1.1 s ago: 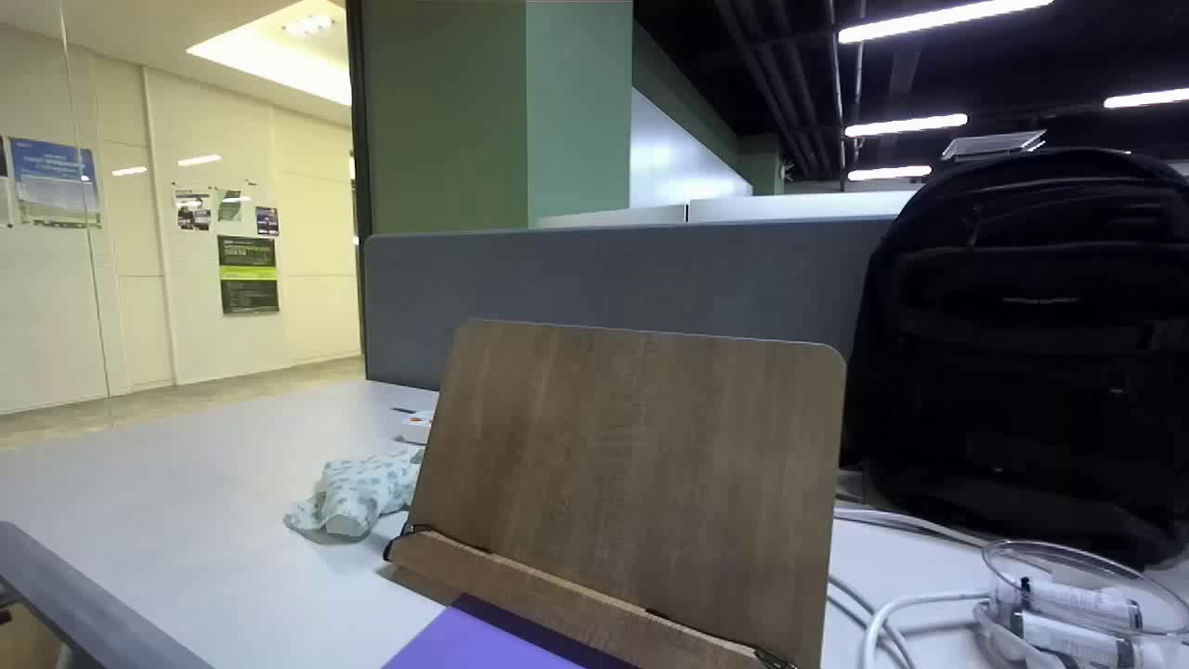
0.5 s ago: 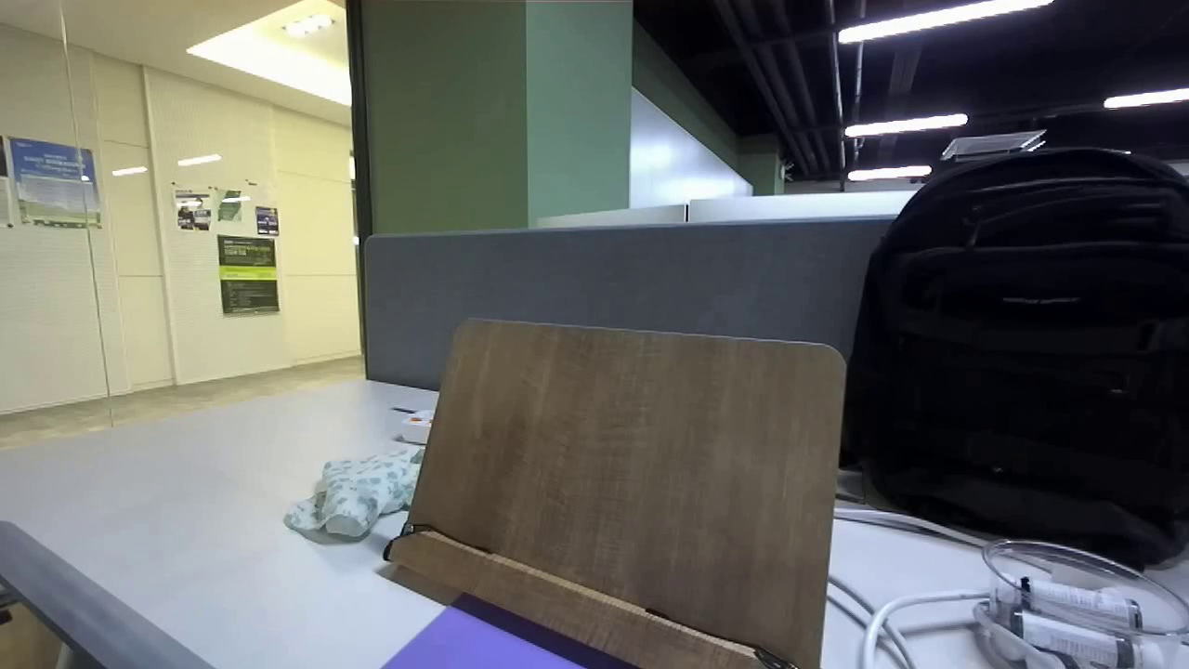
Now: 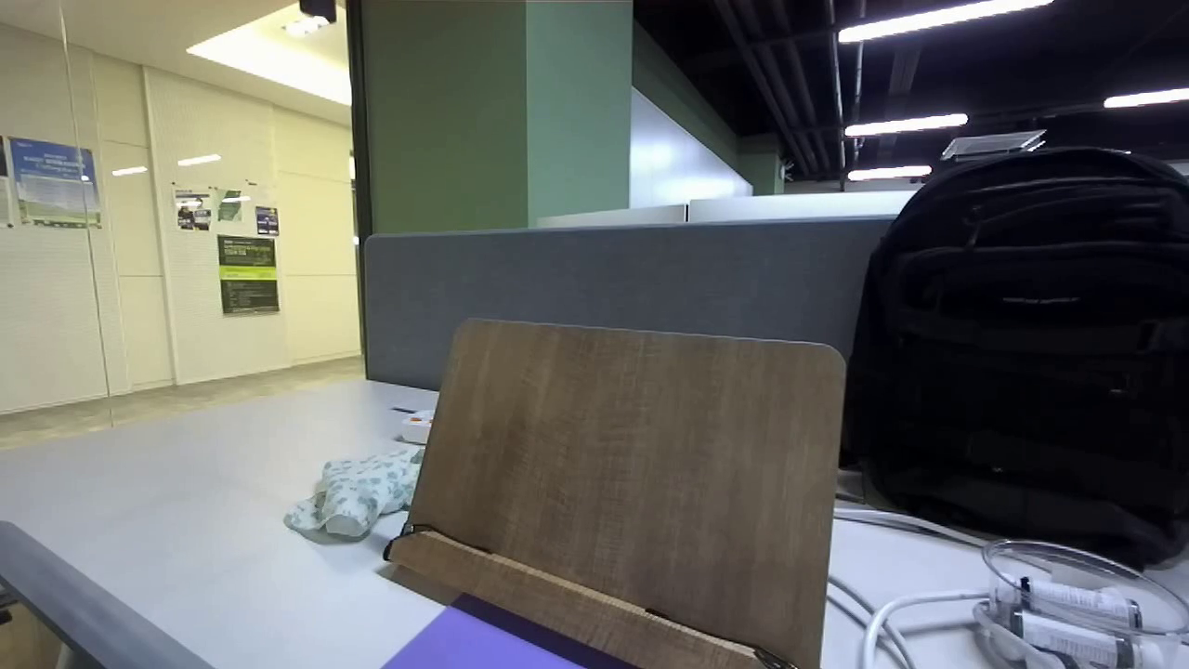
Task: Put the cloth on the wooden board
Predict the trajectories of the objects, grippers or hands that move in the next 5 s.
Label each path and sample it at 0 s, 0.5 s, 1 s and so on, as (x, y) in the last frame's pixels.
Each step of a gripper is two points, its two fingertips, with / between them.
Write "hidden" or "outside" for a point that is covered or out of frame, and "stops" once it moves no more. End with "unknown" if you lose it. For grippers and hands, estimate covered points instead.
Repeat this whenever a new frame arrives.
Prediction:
white cloth with green pattern: (362, 492) (362, 492) (362, 492) (362, 492) (362, 492) (362, 492) (362, 492) (362, 492) (364, 493) (371, 488) (393, 449)
gripper: outside/(324, 16) (390, 186)/(303, 196) (345, 315)/(268, 324) (350, 307)/(273, 317) (363, 345)/(292, 350) (352, 422)/(283, 424) (373, 458)/(303, 462) (361, 488)/(296, 492) (354, 504)/(326, 506) (350, 499)/(349, 499) (385, 400)/(384, 400)

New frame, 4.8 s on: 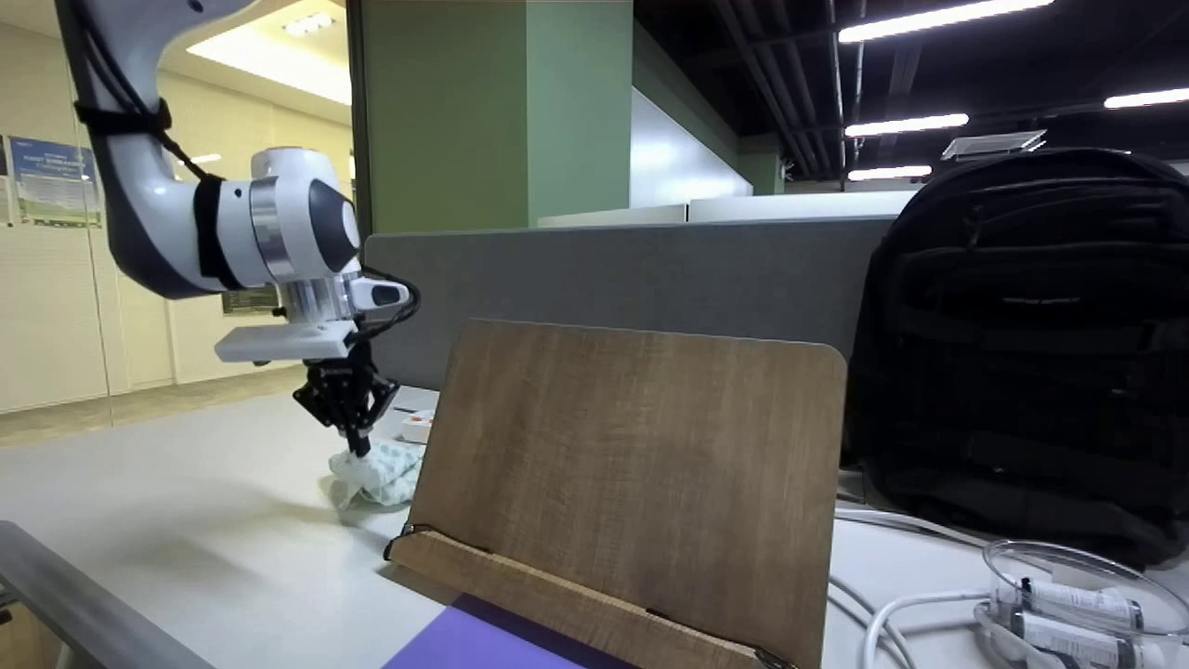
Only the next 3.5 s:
white cloth with green pattern: (381, 476) (411, 408) (488, 318) (508, 291) (546, 259) (599, 235) (583, 270) (567, 284)
gripper: (362, 453)/(361, 453) (429, 322)/(428, 322) (503, 213)/(502, 213) (517, 178)/(517, 178) (555, 148)/(554, 148) (601, 106)/(600, 107) (578, 143)/(577, 144) (536, 164)/(530, 173)

